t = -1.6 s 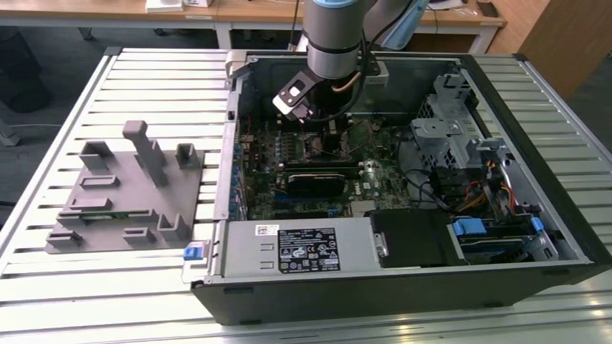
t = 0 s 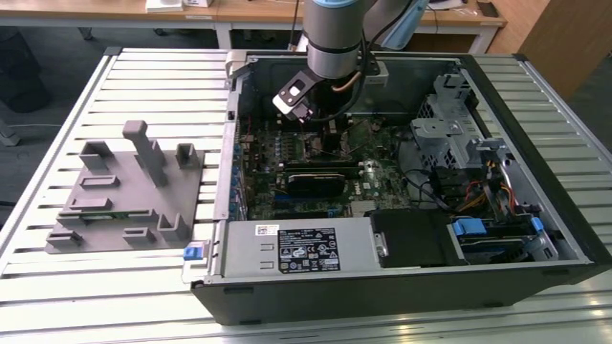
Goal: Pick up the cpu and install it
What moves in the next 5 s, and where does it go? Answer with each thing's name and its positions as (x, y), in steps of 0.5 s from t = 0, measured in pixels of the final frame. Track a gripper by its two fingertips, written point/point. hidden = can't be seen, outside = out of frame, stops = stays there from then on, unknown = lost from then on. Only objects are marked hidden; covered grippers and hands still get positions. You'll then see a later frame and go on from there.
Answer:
gripper: (325, 158)/(323, 139) (325, 157)/(323, 139) (325, 157)/(322, 138) (325, 157)/(322, 139) (325, 158)/(323, 139) (325, 157)/(323, 139) (326, 155)/(323, 136) (326, 152)/(323, 137) (325, 148)/(324, 141) (325, 144)/(325, 143) (325, 142)/(325, 142)

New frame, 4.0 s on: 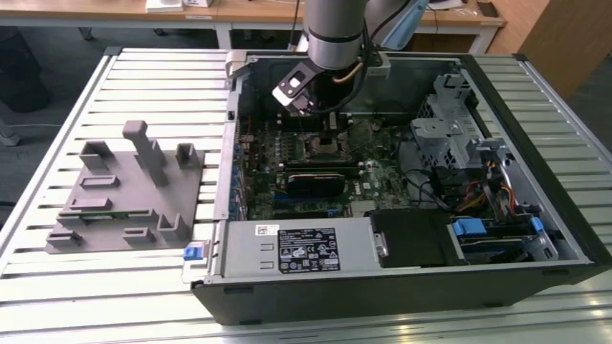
gripper: (325, 148)/(324, 141) (325, 144)/(325, 143) (325, 142)/(325, 142) (325, 141)/(325, 140) (325, 139)/(325, 139) (325, 137)/(325, 137) (326, 134)/(326, 134) (327, 128)/(327, 128) (327, 126)/(327, 126) (328, 132)/(328, 132) (334, 133)/(334, 133)

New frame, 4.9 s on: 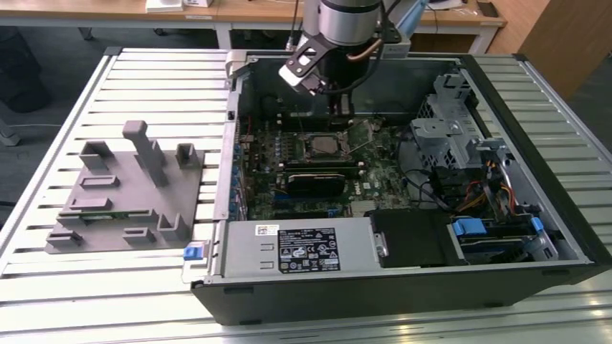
gripper: (332, 133)/(332, 133) (344, 133)/(344, 133) (347, 131)/(347, 131) (351, 131)/(351, 131) (359, 130)/(358, 130) (361, 129)/(361, 128) (362, 129)/(362, 129) (368, 129)/(368, 129) (372, 128)/(372, 128) stops

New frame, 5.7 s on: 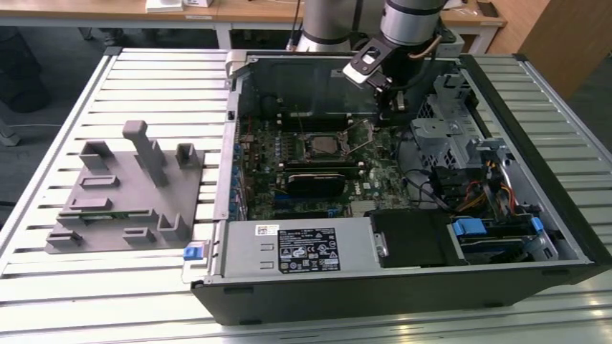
metal CPU socket cover: (359, 136) (359, 136) (359, 136) (358, 135) (357, 134) (355, 133) (352, 132) (348, 131) (344, 131) (340, 131) (330, 139)
gripper: (379, 128)/(379, 128) (378, 130)/(378, 130) (378, 131)/(378, 131) (377, 131)/(377, 130) (374, 131)/(374, 130) (370, 131)/(370, 130) (365, 131)/(365, 130) (361, 130)/(360, 130) (356, 130)/(356, 130) (353, 131)/(353, 130) (349, 131)/(349, 131)

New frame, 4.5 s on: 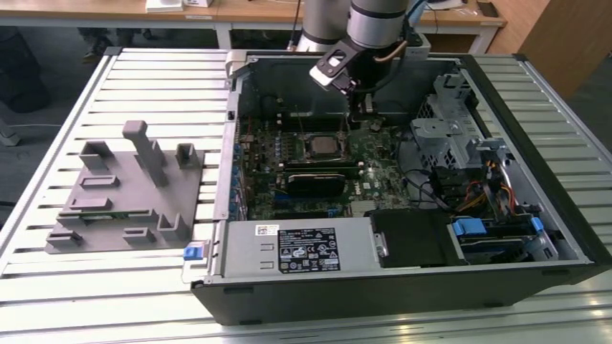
metal CPU socket cover: (340, 131) (330, 139) (326, 143) stops
gripper: (353, 131)/(353, 130) (349, 131)/(349, 131) (345, 131)/(345, 131) (336, 132)/(336, 132) (326, 133)/(326, 133) (324, 133)/(324, 133) (322, 134)/(322, 134) (317, 136)/(317, 136) (314, 138)/(314, 137) stops

